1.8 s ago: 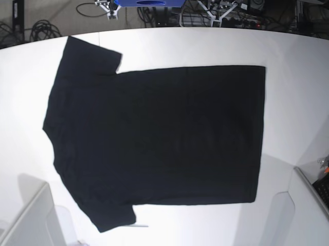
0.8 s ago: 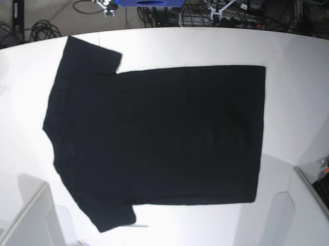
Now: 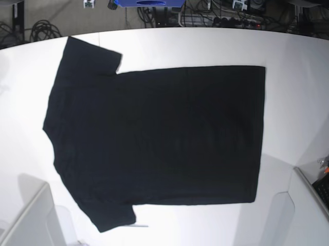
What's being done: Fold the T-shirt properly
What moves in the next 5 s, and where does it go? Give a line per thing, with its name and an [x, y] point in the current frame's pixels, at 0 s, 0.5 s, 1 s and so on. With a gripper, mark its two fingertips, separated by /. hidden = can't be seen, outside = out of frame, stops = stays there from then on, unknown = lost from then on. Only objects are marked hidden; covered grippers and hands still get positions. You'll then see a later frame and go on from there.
robot's left gripper: outside [251, 7]/[251, 7] [266, 29]/[266, 29] [280, 48]/[272, 49] [280, 56]/[259, 59] [280, 63]/[259, 67] [280, 62]/[259, 67] [277, 60]/[257, 67] [273, 62]/[255, 70] [266, 75]/[249, 83] [260, 76]/[253, 80]
robot's right gripper: outside [71, 5]/[71, 5] [45, 33]/[45, 33] [62, 58]/[46, 54] [60, 58]/[46, 52] [60, 64]/[47, 58] [70, 68]/[57, 63] [78, 68]/[65, 64] [76, 63]/[75, 63] stops

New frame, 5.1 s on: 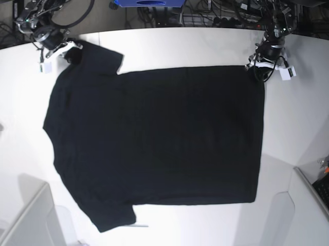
black T-shirt: [150, 134] [151, 132] [149, 119] [150, 108] [152, 107] [154, 108] [155, 116] [155, 126] [155, 129] [156, 132] [156, 133]
robot's left gripper: [257, 77]/[255, 79] [256, 70]/[255, 70] [257, 57]/[256, 57] [266, 49]/[266, 49] [265, 55]/[264, 55] [264, 68]/[263, 68] [269, 78]/[268, 79] [272, 94]/[271, 95] [275, 103]/[274, 103] [271, 115]/[271, 115] [274, 117]/[274, 118]
robot's right gripper: [76, 63]/[76, 63] [74, 59]/[74, 59] [70, 40]/[69, 40] [72, 33]/[72, 33] [71, 46]/[70, 46] [71, 64]/[71, 64] [67, 90]/[66, 90] [64, 106]/[63, 105] [68, 116]/[67, 116] [70, 124]/[69, 124] [72, 129]/[72, 129]

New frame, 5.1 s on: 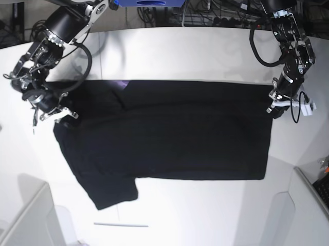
black T-shirt: [156, 133] [156, 133] [156, 133] [156, 133] [156, 133] [156, 133] [156, 133] [156, 133] [156, 133] [158, 125] [157, 111]
robot's left gripper: [274, 117]/[274, 118] [276, 120]/[273, 124] [298, 100]/[287, 116] [294, 79]/[281, 92] [293, 80]/[280, 92] [285, 78]/[283, 81] [289, 75]/[277, 89] [273, 94]/[264, 105] [267, 96]/[267, 97] [271, 83]/[270, 83] [271, 73]/[270, 73]
robot's right gripper: [72, 129]/[72, 128] [76, 131]/[67, 126] [48, 110]/[41, 103] [50, 87]/[43, 77] [60, 88]/[54, 76] [59, 90]/[54, 78] [58, 97]/[54, 85] [58, 97]/[54, 85] [54, 90]/[54, 88] [55, 81]/[55, 80] [52, 67]/[52, 67]

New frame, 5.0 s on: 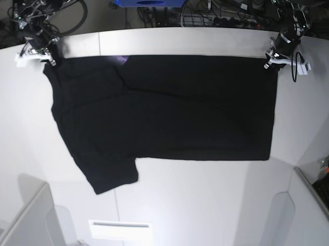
black T-shirt: [157, 111] [158, 103] [158, 95] [162, 91] [164, 89] stops
robot's left gripper: [271, 73]/[270, 73] [272, 62]/[271, 63] [273, 54]/[273, 54] [277, 49]/[277, 50] [290, 46]/[282, 54] [313, 54]/[300, 67] [310, 77]/[310, 77] [313, 78]/[313, 78] [316, 78]/[313, 81] [316, 79]/[313, 82] [317, 112]/[306, 127]
robot's right gripper: [52, 67]/[52, 67] [53, 57]/[53, 56] [50, 53]/[50, 53] [53, 52]/[53, 51] [52, 56]/[49, 49] [32, 68]/[27, 60] [57, 129]/[49, 124] [81, 157]/[69, 151] [95, 161]/[83, 156] [96, 157]/[90, 156] [93, 155]/[93, 154]

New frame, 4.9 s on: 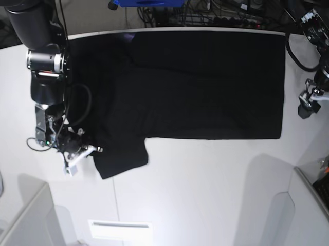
black T-shirt: [164, 89] [164, 89] [164, 89] [164, 89] [164, 89] [164, 89] [164, 88] [164, 84] [164, 80] [164, 73] [165, 68]
robot's left gripper: [314, 103]/[302, 117] [298, 135]/[281, 147] [286, 137]/[269, 148] [278, 139]/[271, 142] [275, 140]/[274, 140] [278, 139]/[278, 139] [282, 132]/[282, 132] [283, 129]/[283, 129] [281, 119]/[281, 119] [284, 109]/[283, 109] [284, 102]/[284, 102]
robot's right gripper: [93, 155]/[93, 155] [93, 155]/[93, 155] [92, 155]/[92, 154] [92, 155]/[92, 155] [92, 157]/[92, 157] [92, 158]/[91, 158] [83, 150]/[83, 150] [78, 144]/[77, 144] [72, 128]/[72, 128] [66, 119]/[66, 119] [61, 106]/[60, 106]

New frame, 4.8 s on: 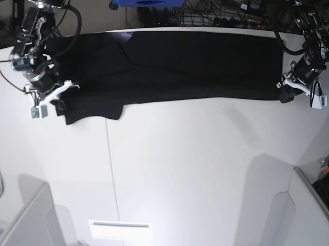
black T-shirt: [164, 69] [165, 66] [165, 64] [165, 63] stops
robot's left gripper: [282, 102]/[282, 102] [285, 100]/[284, 100] [283, 91]/[283, 91] [282, 85]/[281, 85] [284, 81]/[283, 81] [283, 81]/[283, 81] [284, 75]/[283, 75] [294, 83]/[273, 84] [277, 79]/[277, 79] [276, 70]/[276, 70] [277, 76]/[277, 76]
robot's right gripper: [63, 112]/[63, 112] [57, 98]/[56, 98] [63, 84]/[62, 84] [57, 75]/[56, 75] [61, 66]/[60, 66] [63, 60]/[63, 60] [63, 60]/[63, 60] [57, 64]/[48, 61] [61, 77]/[61, 77] [60, 71]/[60, 71] [63, 73]/[63, 73]

